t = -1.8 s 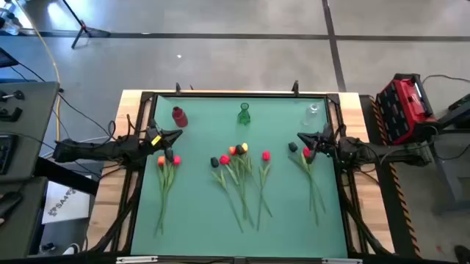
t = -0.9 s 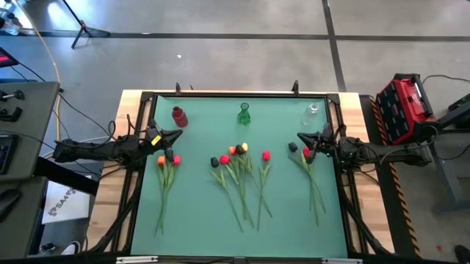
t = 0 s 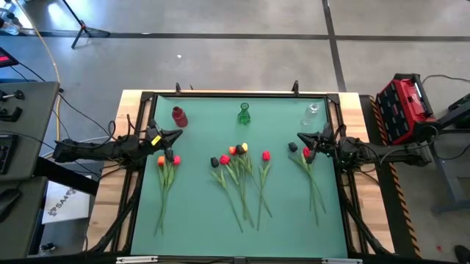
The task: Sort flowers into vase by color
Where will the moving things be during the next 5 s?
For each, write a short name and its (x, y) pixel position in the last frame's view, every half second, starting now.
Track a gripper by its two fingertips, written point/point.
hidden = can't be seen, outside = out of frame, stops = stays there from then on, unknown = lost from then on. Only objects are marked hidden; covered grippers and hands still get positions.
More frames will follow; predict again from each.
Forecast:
robot's left gripper: (183, 132)/(183, 132) (183, 131)/(183, 131) (183, 133)/(183, 133) (185, 136)/(185, 137) (187, 135)/(189, 140) (191, 138)/(193, 143) (191, 138)/(194, 142) (190, 138)/(194, 144) (188, 135)/(193, 139) (185, 150)/(190, 154) (174, 163)/(179, 166)
robot's right gripper: (298, 134)/(298, 134) (298, 134)/(298, 134) (300, 129)/(300, 129) (297, 133)/(298, 132) (291, 134)/(292, 129) (285, 139)/(286, 135) (280, 137)/(282, 131) (279, 133)/(282, 129) (279, 130)/(283, 126) (281, 135)/(285, 132) (281, 135)/(285, 131)

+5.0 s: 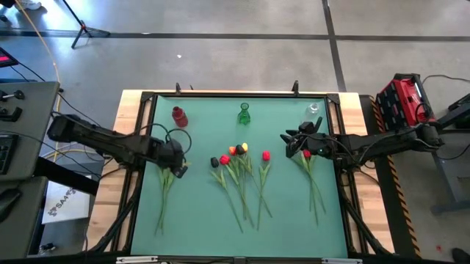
red tulip: (169, 183) (169, 183) (168, 183) (173, 176) (183, 138) (173, 91) (169, 81) (165, 70) (167, 75) (171, 87) (172, 93)
robot's left gripper: (174, 163)/(179, 166) (172, 166)/(176, 170) (177, 169)/(177, 170) (187, 160)/(187, 160) (188, 121)/(188, 121) (173, 79)/(173, 79) (162, 61)/(162, 62) (165, 58)/(165, 58) (168, 64)/(168, 64) (173, 77)/(173, 77) (172, 82)/(174, 82)
robot's right gripper: (281, 135)/(285, 131) (280, 136)/(285, 133) (279, 138)/(284, 135) (279, 139)/(283, 135) (272, 142)/(276, 137) stops

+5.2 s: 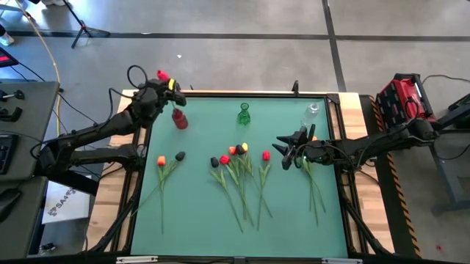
red tulip: (170, 94) (167, 89) (157, 88) (155, 87) (155, 87) (159, 83) (158, 80) (161, 77) stops
robot's left gripper: (171, 80)/(175, 81) (166, 74)/(173, 76) (153, 75)/(163, 79) (146, 75)/(155, 81) (157, 74)/(166, 78) (159, 69)/(163, 70) (159, 64)/(162, 65) (162, 62)/(164, 62) stops

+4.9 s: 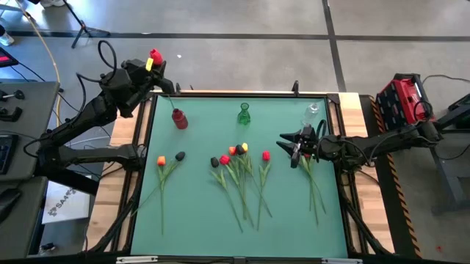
red tulip: (163, 76) (169, 85) (174, 95) (174, 92) (174, 90) stops
robot's left gripper: (163, 61)/(165, 62) (168, 70)/(170, 70) (173, 84)/(178, 86) (169, 83)/(180, 88) (166, 80)/(177, 86) (167, 101)/(176, 107) (177, 130)/(183, 138) (169, 144)/(177, 150) (193, 156)/(199, 162) (204, 162)/(210, 169) (205, 161)/(211, 169)
robot's right gripper: (277, 142)/(280, 136) (277, 142)/(280, 136) (277, 142)/(279, 136) (276, 142)/(279, 137) (277, 143)/(279, 137) (277, 141)/(280, 136) (277, 141)/(280, 136) (278, 137)/(282, 132) (278, 139)/(282, 133) (272, 151)/(276, 148) (266, 159)/(269, 158)

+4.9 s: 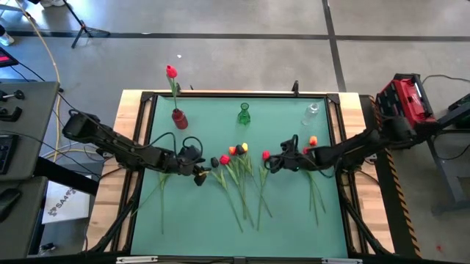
red tulip: (263, 180) (264, 180) (267, 176) (263, 165) (238, 147) (232, 147) (229, 142) (227, 138) (216, 121) (184, 102) (175, 98)
robot's left gripper: (205, 161)/(211, 169) (205, 159)/(211, 168) (206, 153)/(212, 161) (206, 150)/(212, 158) (211, 143)/(217, 152) (215, 137)/(218, 149) (225, 137)/(226, 146) (230, 139)/(230, 141) (222, 131)/(222, 131) (190, 110)/(190, 110) (178, 106)/(178, 106)
robot's right gripper: (266, 159)/(269, 157) (263, 165)/(267, 164) (261, 161)/(262, 161) (250, 149)/(250, 149) (225, 134)/(225, 134) (220, 134)/(220, 134) (223, 128)/(223, 128) (223, 126)/(223, 126) (226, 121)/(228, 115) (245, 123)/(249, 114) (256, 136)/(259, 128)

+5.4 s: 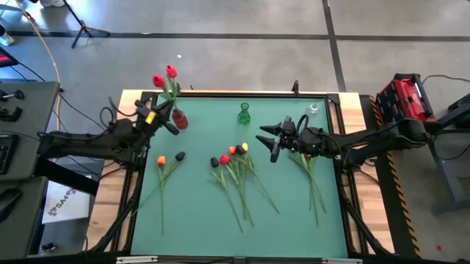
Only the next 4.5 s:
red tulip: (167, 95) (165, 93) (155, 90) (155, 86) (156, 83) (159, 85) (161, 87) (162, 89) (165, 93) (164, 101)
robot's left gripper: (173, 99)/(173, 99) (171, 99)/(171, 99) (163, 97)/(163, 97) (159, 93)/(159, 93) (165, 90)/(165, 90) (168, 93)/(168, 93) (167, 96)/(172, 97) (171, 98)/(178, 101) (171, 102)/(178, 105) (173, 107)/(181, 111)

